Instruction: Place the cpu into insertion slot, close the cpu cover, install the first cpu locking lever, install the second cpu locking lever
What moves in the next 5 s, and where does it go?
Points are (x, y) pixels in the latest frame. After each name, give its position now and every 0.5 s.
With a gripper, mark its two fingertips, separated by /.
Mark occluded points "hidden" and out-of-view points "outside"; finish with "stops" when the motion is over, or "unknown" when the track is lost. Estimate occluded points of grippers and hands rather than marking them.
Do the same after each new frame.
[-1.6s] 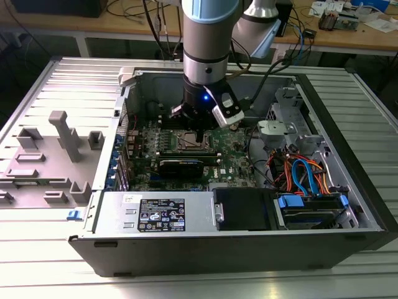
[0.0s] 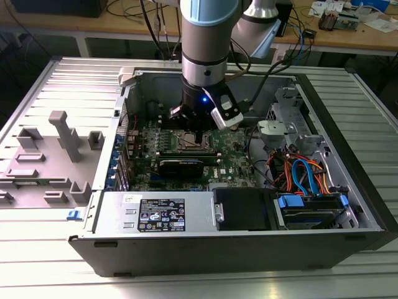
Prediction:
gripper: (199, 140)/(199, 140) (193, 142)/(193, 142) (193, 142)/(193, 142) (193, 143)/(193, 143) (193, 143)/(193, 143) (192, 143)/(191, 143) (184, 146)/(184, 146) (181, 147)/(181, 147) (179, 147)/(179, 147) stops

